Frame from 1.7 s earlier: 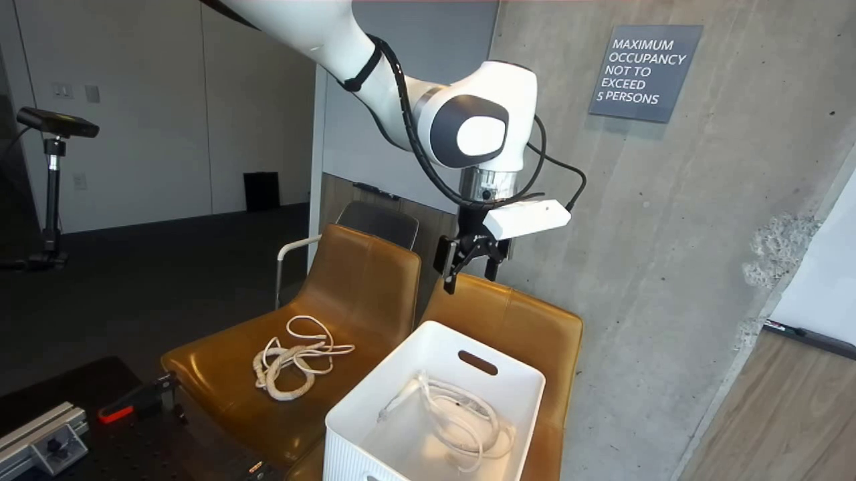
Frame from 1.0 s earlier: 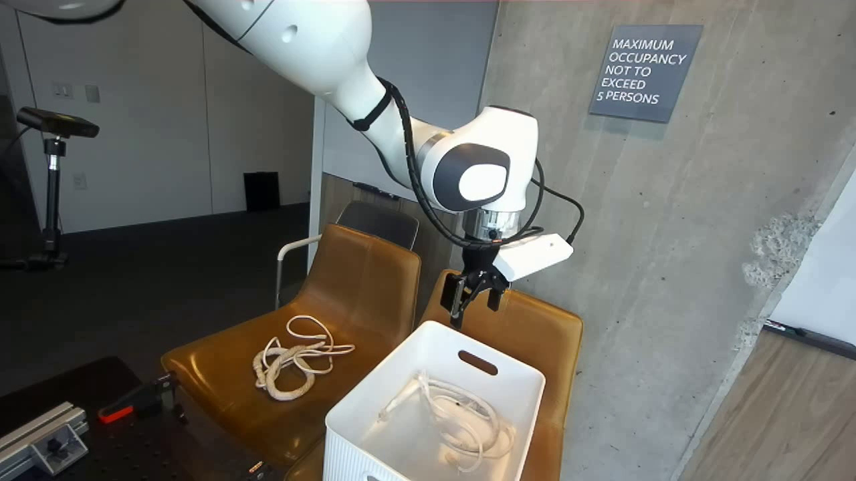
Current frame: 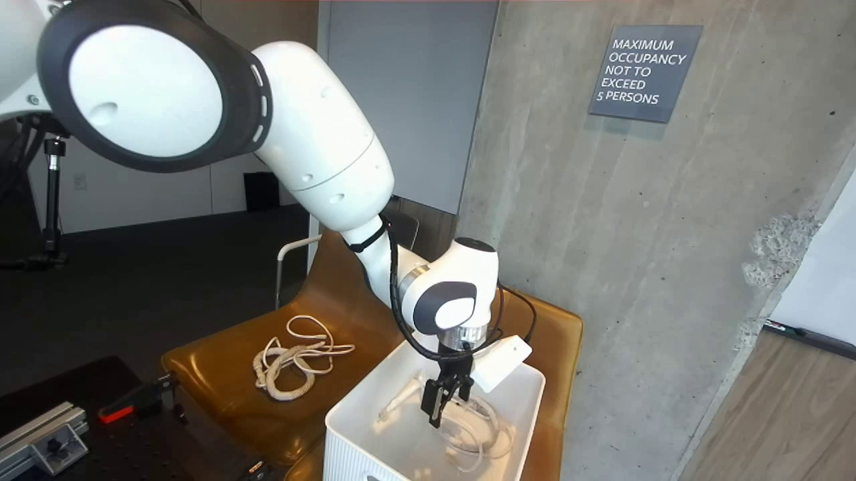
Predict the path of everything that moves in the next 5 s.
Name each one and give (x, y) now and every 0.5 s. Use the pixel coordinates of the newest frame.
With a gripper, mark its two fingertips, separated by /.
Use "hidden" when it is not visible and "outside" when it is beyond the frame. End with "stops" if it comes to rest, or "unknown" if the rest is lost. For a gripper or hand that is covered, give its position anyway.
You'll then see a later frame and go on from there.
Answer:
thick white rope: (448, 412) (449, 413) (450, 415) (452, 413) (454, 407) (457, 401) (476, 381) (466, 357) (435, 324) (376, 279) (286, 239)
gripper: (463, 399)/(437, 424) (475, 428)/(455, 456) (490, 436)/(474, 464) (491, 445)/(484, 458) (485, 450)/(485, 451) (488, 416)/(488, 416) (509, 375)/(508, 375) (491, 331)/(491, 331) (440, 289)/(440, 289) (371, 229)/(371, 230) (278, 178)/(278, 179)

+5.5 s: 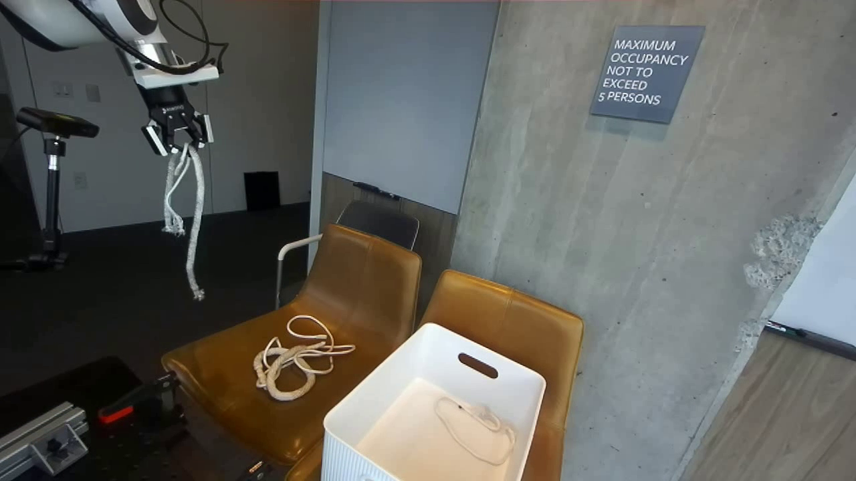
thick white rope: (185, 210) (225, 251) (241, 287) (261, 311) (286, 317) (305, 337) (314, 353) stops
gripper: (199, 161)/(199, 161) (228, 202)/(227, 203) (252, 267)/(252, 267) (267, 278)/(267, 278) (303, 273)/(303, 273) (321, 279)/(309, 284) (328, 275)/(296, 288) (357, 289)/(327, 310) (403, 305)/(385, 333) (411, 305)/(395, 334) (432, 336)/(413, 365)

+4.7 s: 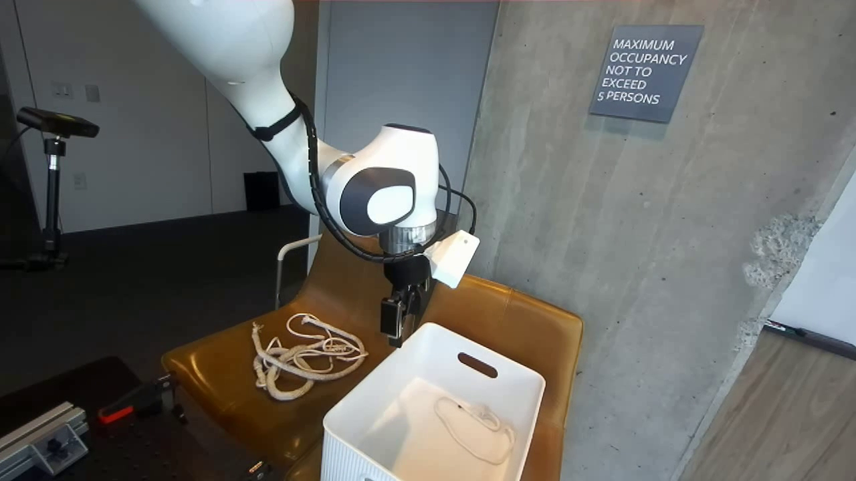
thin white rope: (476, 429) (476, 429) (476, 429) (476, 429) (476, 429) (476, 429) (475, 429) (481, 416) (487, 403) (492, 390) (491, 365)
gripper: (415, 314)/(398, 343) (447, 354)/(429, 383) (461, 389)/(444, 415) (470, 407)/(454, 433) (461, 431)/(445, 456) (461, 437)/(448, 457) (459, 447)/(456, 452) (460, 442)/(458, 445) (487, 389)/(485, 391) (497, 360)/(495, 363) (498, 327)/(497, 329)

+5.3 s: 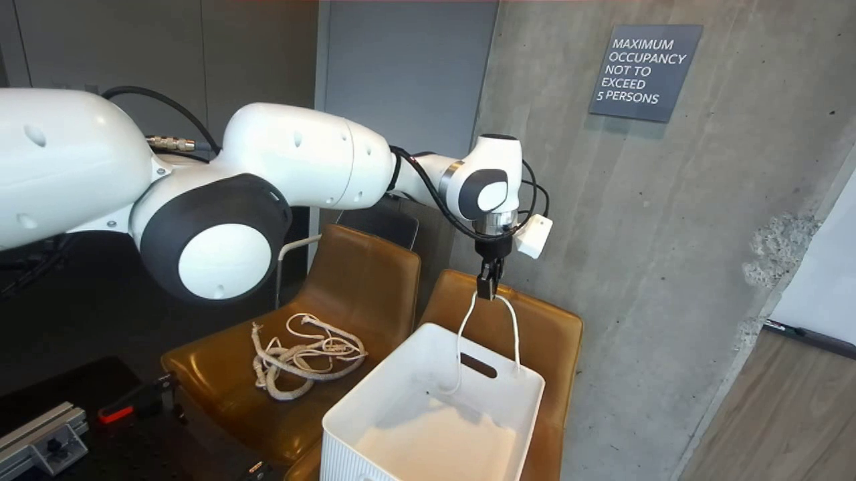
thin white rope: (480, 341) (448, 323) (399, 287) (295, 267) (247, 272) (256, 274) (279, 268) (296, 287) (309, 323) (318, 351) (318, 351)
gripper: (492, 299)/(491, 302) (450, 276)/(449, 278) (384, 248)/(382, 249) (294, 228)/(291, 228) (246, 231)/(243, 230) (252, 235)/(248, 234) (280, 229)/(275, 229) (308, 218)/(303, 218) (334, 221)/(318, 221) (361, 218)/(331, 220) (348, 228)/(324, 234)

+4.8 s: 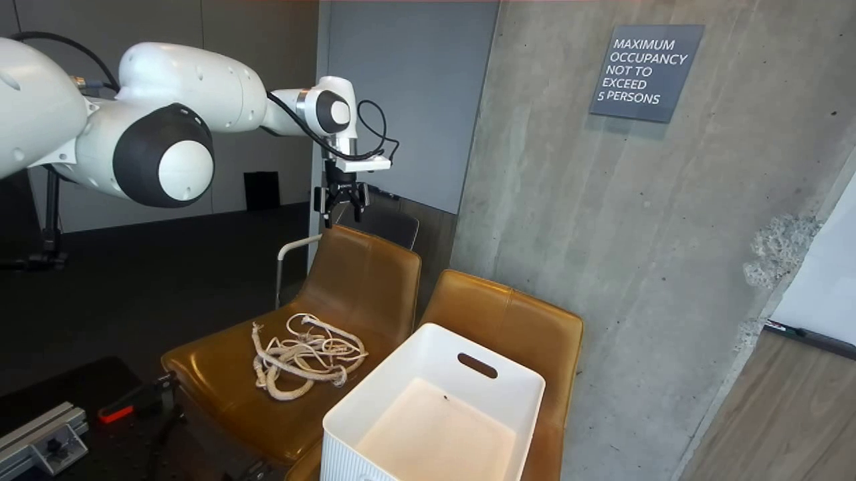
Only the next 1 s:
gripper: (359, 222)/(332, 228) (336, 236)/(315, 240) (336, 240)/(317, 244)

